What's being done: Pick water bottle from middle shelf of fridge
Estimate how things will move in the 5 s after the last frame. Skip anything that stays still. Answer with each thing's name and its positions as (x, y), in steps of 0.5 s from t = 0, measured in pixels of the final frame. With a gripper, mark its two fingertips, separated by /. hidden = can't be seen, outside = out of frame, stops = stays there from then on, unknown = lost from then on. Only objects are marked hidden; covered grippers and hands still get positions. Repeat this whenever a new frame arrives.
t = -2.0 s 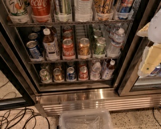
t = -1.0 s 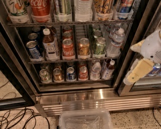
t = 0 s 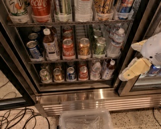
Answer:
robot gripper: (120, 77)/(132, 46) (117, 78)/(132, 50) (115, 74)/(133, 47) (114, 74)/(133, 47) (111, 71)/(133, 46) (109, 69)/(134, 44) (108, 68)/(134, 44) (106, 66)/(133, 44) (104, 65)/(132, 44) (103, 63)/(129, 44) (104, 57)/(124, 44)

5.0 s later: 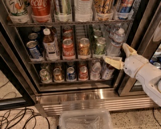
robot gripper: (104, 57)/(124, 44) (106, 57)/(127, 44) (108, 56)/(130, 44) (107, 56)/(129, 44) (106, 55)/(127, 44) (107, 54)/(127, 44) (108, 53)/(128, 44) (107, 50)/(127, 42) (107, 49)/(126, 41) (108, 48)/(126, 41) (108, 48)/(126, 41)

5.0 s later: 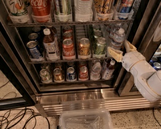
robot gripper: (108, 48)/(126, 41) (109, 47)/(125, 40) (109, 46)/(125, 40) (110, 46)/(125, 40) (110, 45)/(125, 41) (110, 45)/(125, 41) (110, 45)/(125, 41) (110, 44)/(125, 40) (110, 44)/(125, 40) stops

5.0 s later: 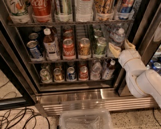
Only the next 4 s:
clear water bottle with white cap: (116, 43) (116, 43) (116, 43) (116, 43) (115, 42) (115, 42) (116, 40) (118, 39) (119, 41)
robot gripper: (109, 43)/(126, 39) (109, 42)/(125, 39) (109, 41)/(125, 38) (109, 40)/(124, 37) (109, 40)/(124, 37) (109, 39)/(123, 37) (111, 37)/(125, 35) (112, 36)/(127, 34) (114, 39)/(129, 36)

